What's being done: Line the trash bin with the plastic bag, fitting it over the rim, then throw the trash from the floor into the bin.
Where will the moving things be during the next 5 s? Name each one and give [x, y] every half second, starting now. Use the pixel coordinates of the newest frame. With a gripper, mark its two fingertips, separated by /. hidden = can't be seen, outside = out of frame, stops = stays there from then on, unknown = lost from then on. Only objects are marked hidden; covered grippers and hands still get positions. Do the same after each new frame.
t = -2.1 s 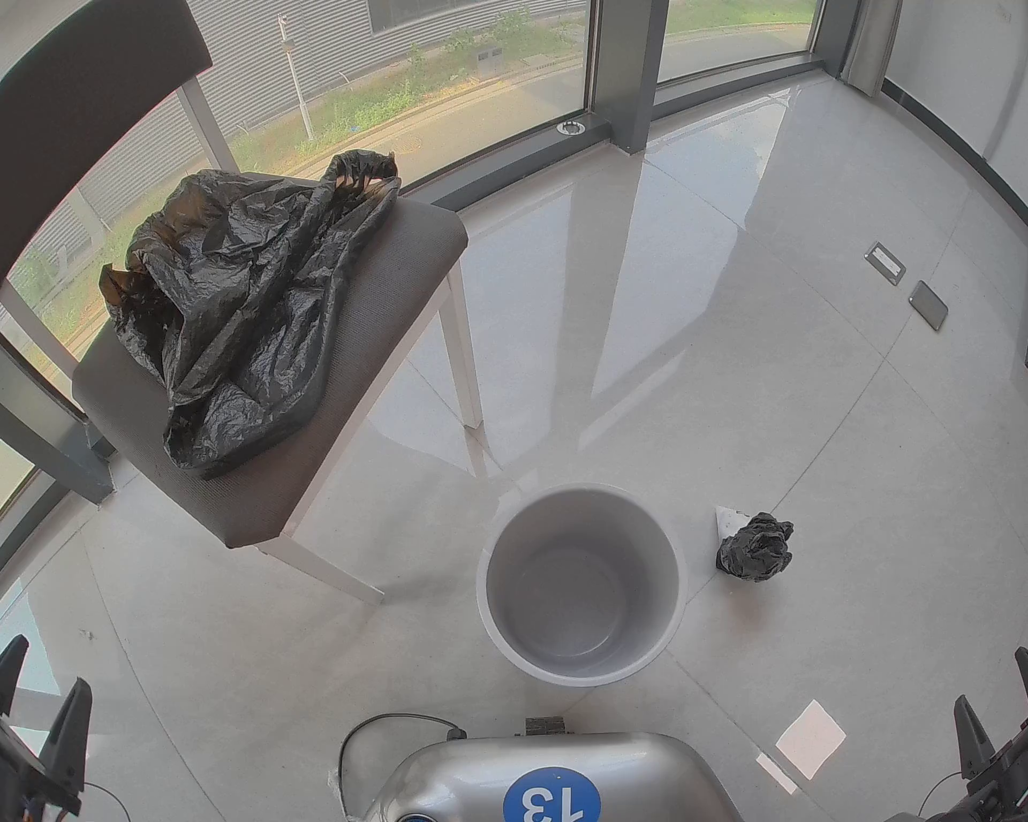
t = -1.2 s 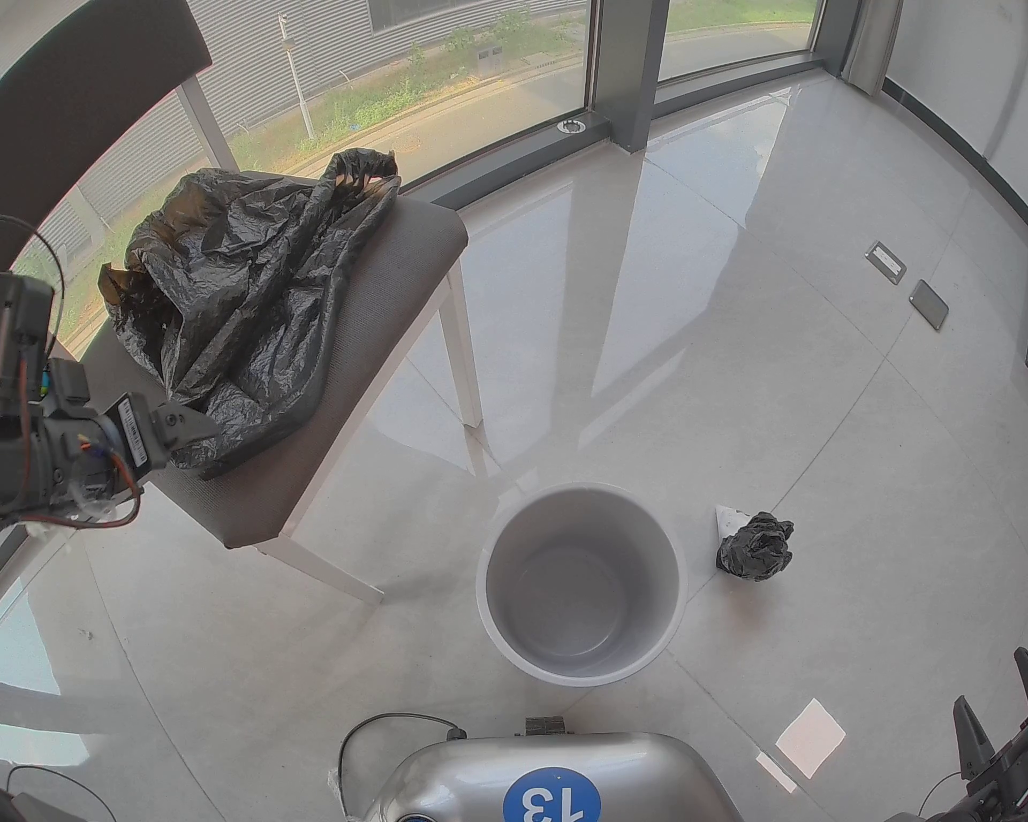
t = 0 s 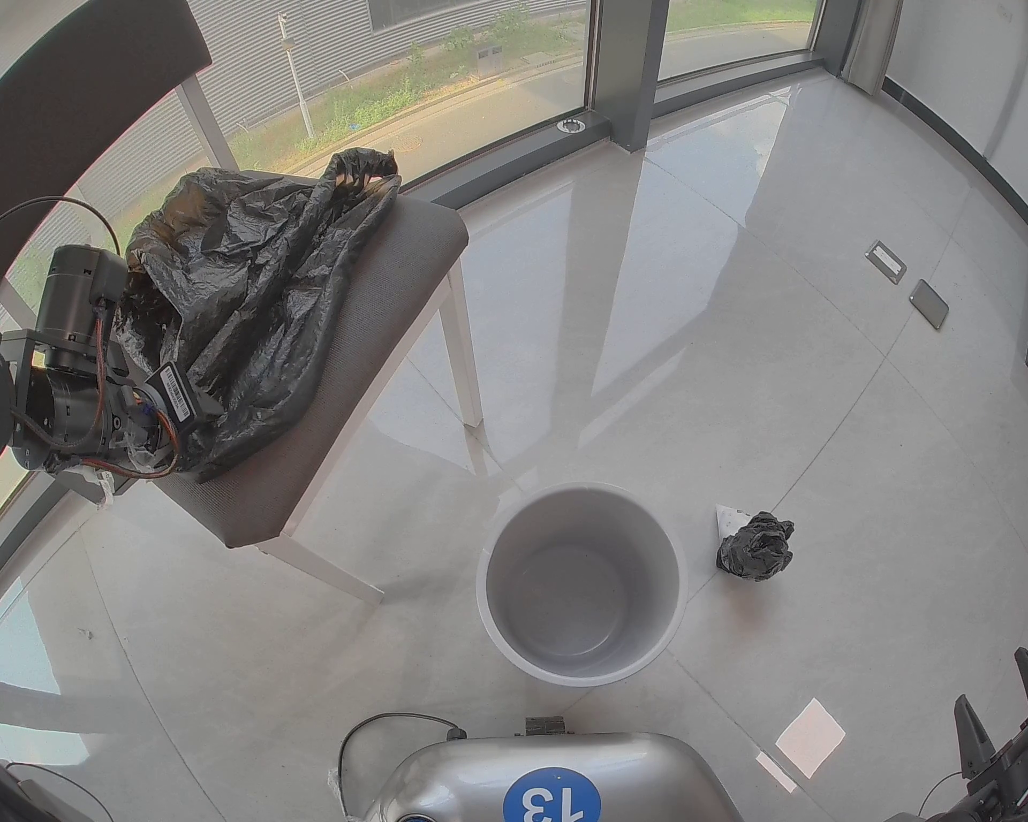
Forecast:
black plastic bag: [244, 305] [244, 304] [244, 303] [244, 302] [291, 313] [338, 325] [372, 300] [394, 310] [406, 368] [430, 405] [460, 408]
robot's left gripper: [178, 460]/[225, 423] [197, 436]/[201, 432] [178, 420]/[181, 416] [195, 405]/[200, 404] [222, 368]/[227, 369] [294, 321]/[300, 324] [364, 242]/[370, 245] [447, 154]/[454, 153] [484, 168]/[492, 167] [594, 354]/[601, 369] [616, 196]/[624, 199]
robot's right gripper: [966, 694]/[1019, 652] [966, 693]/[1019, 652] [964, 695]/[1019, 652] [963, 703]/[1016, 649] [994, 579]/[1026, 554] [899, 478]/[945, 473] [846, 468]/[899, 462] [786, 390]/[845, 406] [734, 345]/[800, 391] [702, 377]/[774, 418] [713, 453]/[776, 500]

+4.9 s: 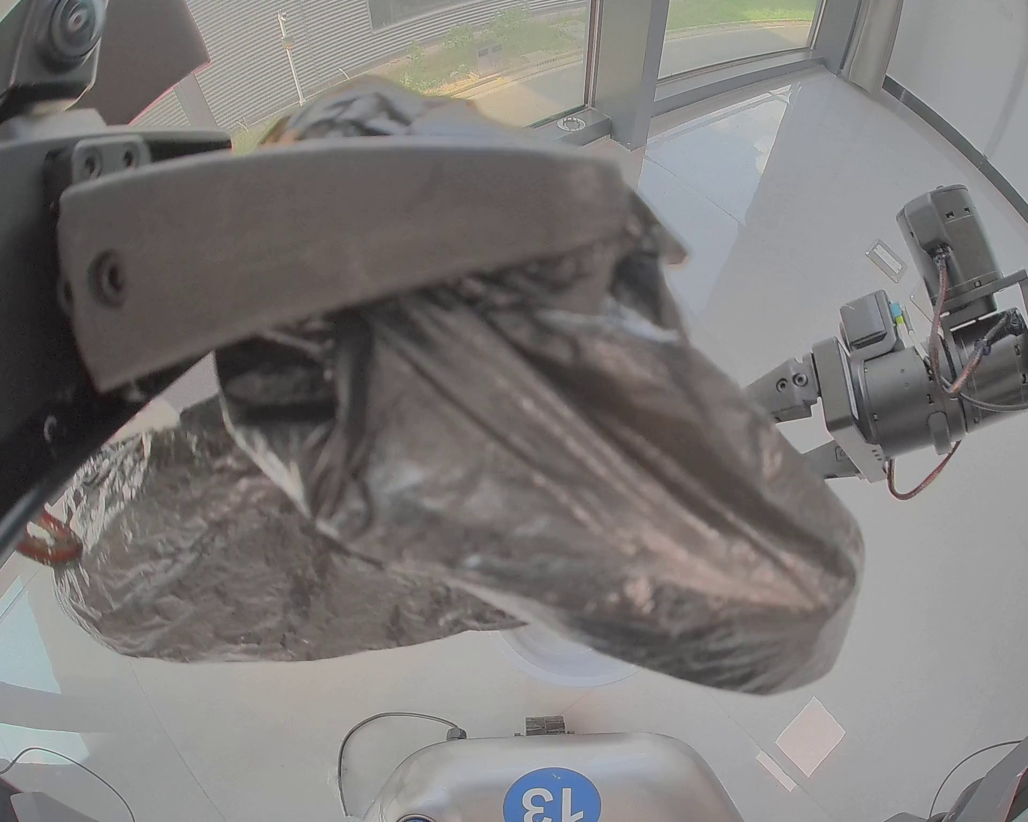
black plastic bag: [458, 421] [474, 371] [494, 343] [504, 327] [506, 322] [538, 366] [578, 422] [618, 478] [631, 505] [638, 524] [646, 545]
robot's left gripper: [618, 224]/[627, 229] [606, 135]/[614, 134] outside outside outside [628, 102]/[636, 99] [578, 282]/[585, 283] [556, 359]/[563, 360] [579, 408]/[585, 408] [551, 430]/[558, 431] [596, 449]/[602, 449]
robot's right gripper: [703, 426]/[769, 473] [716, 499]/[775, 538] [666, 559]/[735, 577] [616, 569]/[691, 584] [627, 575]/[646, 579] [673, 561]/[676, 562] [809, 571]/[812, 570] [828, 547]/[830, 544] [828, 571]/[830, 568] [811, 607]/[814, 605] [815, 646]/[818, 643]

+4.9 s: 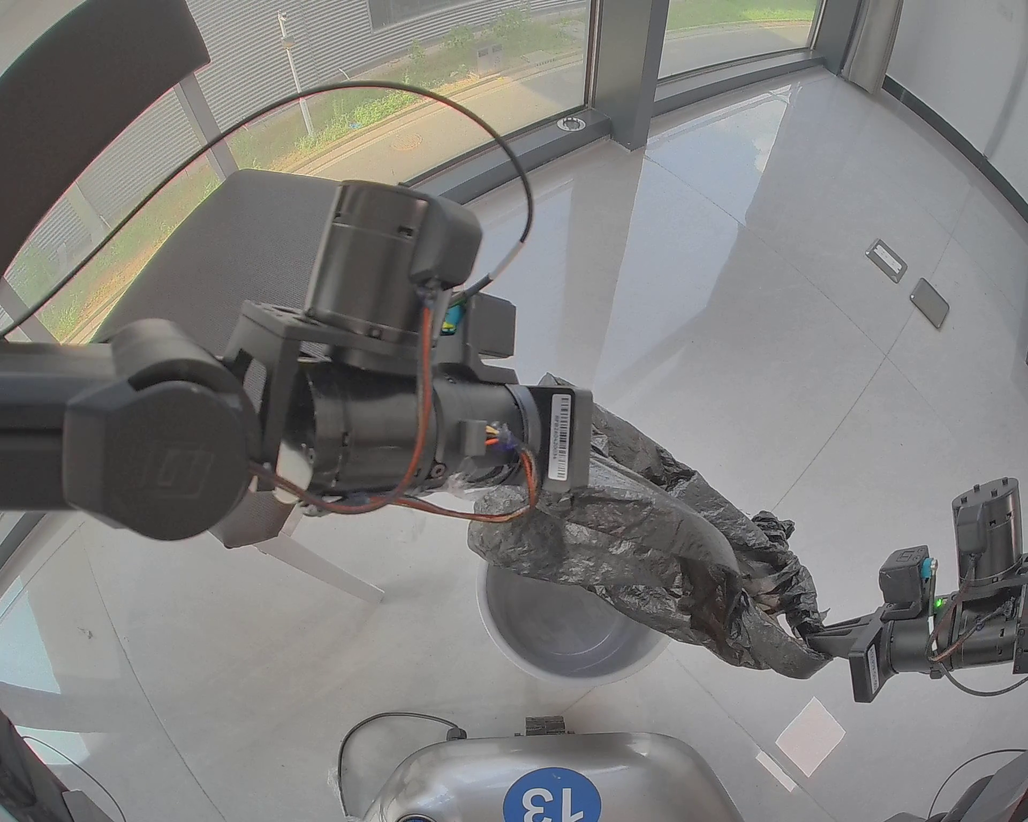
black plastic bag: [642, 539] [662, 565] [604, 528] [591, 514] [596, 538] [599, 556] [607, 559] [598, 578] [591, 581] [586, 585] [583, 587]
robot's left gripper: [583, 442]/[589, 443] [613, 466]/[619, 466] [551, 418]/[556, 418] [611, 383]/[616, 382] [642, 444]/[647, 443] [596, 524]/[601, 524] [601, 594]/[606, 594] [580, 631]/[585, 632] [542, 663]/[547, 665] [496, 669]/[500, 672] [471, 672]/[475, 675]
robot's right gripper: [810, 638]/[813, 635] [831, 648]/[833, 646] [816, 615]/[819, 612] [810, 608]/[813, 605] [813, 610]/[815, 607] [811, 619]/[814, 616] [813, 634]/[816, 631] [819, 638]/[822, 635] stops

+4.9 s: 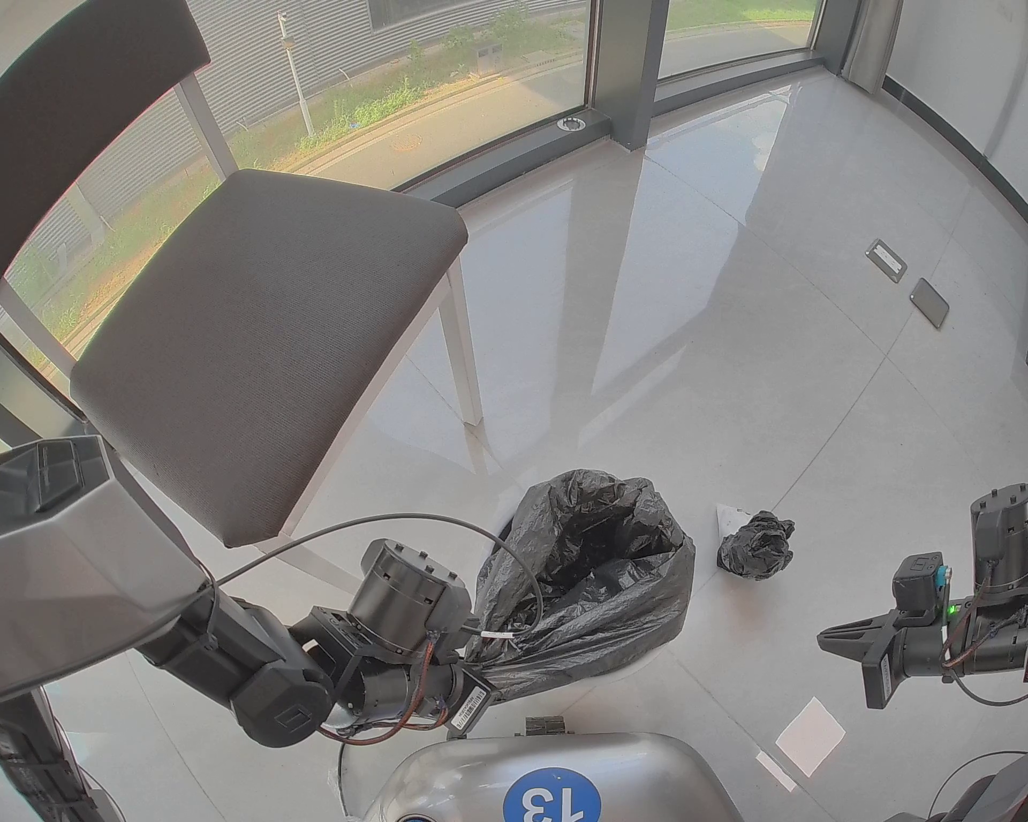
black plastic bag: [583, 586] [584, 589] [585, 589] [585, 589] [585, 589] [598, 594] stops
gray round trash bin: [585, 584] [585, 584] [585, 584] [585, 584] [585, 584] [598, 592] stops
robot's left gripper: [473, 671]/[477, 674] [443, 653]/[494, 694] [425, 598]/[502, 652] [445, 529]/[520, 579] [470, 538]/[540, 587] [490, 548]/[541, 584] [506, 558]/[509, 560] [459, 550]/[463, 552] [438, 541]/[490, 570] [405, 524]/[484, 569] [359, 509]/[445, 553]
robot's right gripper: [821, 639]/[824, 636] [821, 638]/[824, 635] [821, 637]/[824, 634] [819, 639]/[821, 636] [819, 637]/[821, 634] [820, 637]/[822, 634] [822, 638]/[824, 635] [823, 638]/[825, 635] [822, 637]/[824, 634] [779, 620]/[781, 616] [683, 631]/[686, 624]

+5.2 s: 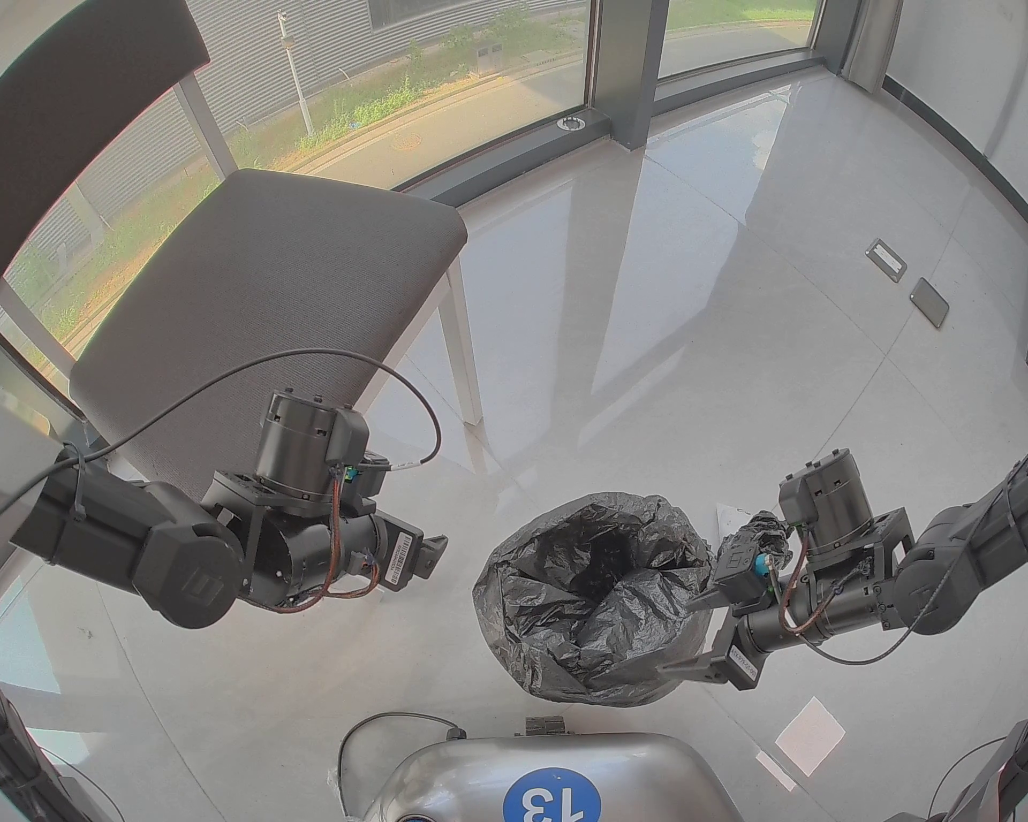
gray padded chair: [244, 313] [241, 312] [239, 310] [239, 310] [238, 308] [236, 307] [234, 306] [230, 301] [224, 295] [225, 295] [234, 303]
robot's left gripper: [354, 504]/[440, 548] [352, 496]/[439, 539] [350, 488]/[438, 530] [350, 484]/[438, 525] [347, 482]/[436, 524] [344, 480]/[434, 521] [342, 477]/[432, 517] [339, 470]/[431, 510] [335, 448]/[429, 488] [338, 441]/[433, 480] [356, 459]/[448, 497]
robot's right gripper: [663, 666]/[689, 610] [645, 675]/[679, 599] [647, 668]/[676, 595] [655, 642]/[663, 619] [675, 664]/[677, 661] [689, 699]/[690, 696] [693, 705]/[712, 650] [768, 605]/[811, 543] [766, 557]/[810, 510] [747, 563]/[790, 520] [750, 559]/[792, 518]

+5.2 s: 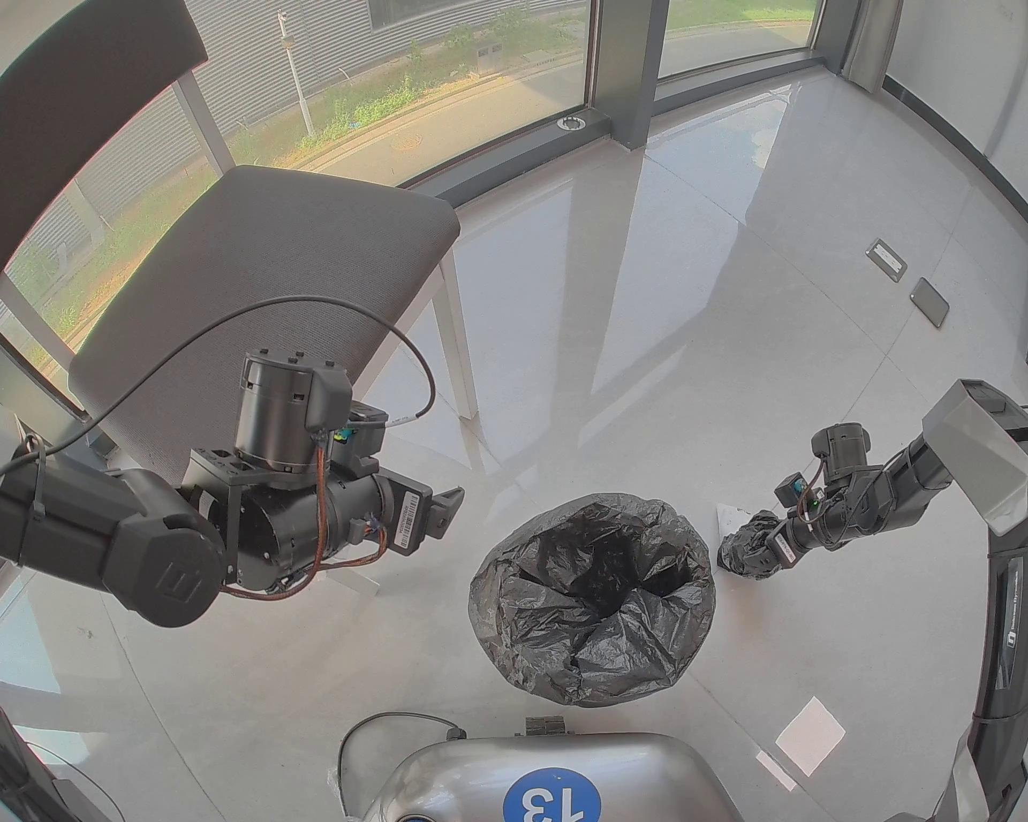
crumpled black and white trash: [753, 544] [756, 543] [774, 525] [781, 480] [734, 476] [672, 532] [634, 555] [627, 563] [653, 586] [658, 595] [655, 597]
robot's left gripper: [366, 461]/[459, 502] [385, 459]/[480, 502] [390, 463]/[485, 505] [410, 456]/[511, 496] [408, 443]/[515, 485] [378, 441]/[484, 480] [344, 442]/[447, 476] [334, 441]/[436, 474] [330, 440]/[432, 473] [313, 439]/[414, 471] [307, 437]/[407, 467]
robot's right gripper: [748, 557]/[790, 517] [754, 555]/[785, 525] [773, 535]/[775, 533] [825, 448]/[827, 445] [751, 481]/[753, 477] [682, 532]/[684, 528] [649, 563]/[651, 559] [634, 577]/[636, 573] [671, 581]/[673, 576] [684, 594]/[686, 590] [653, 588]/[655, 584]

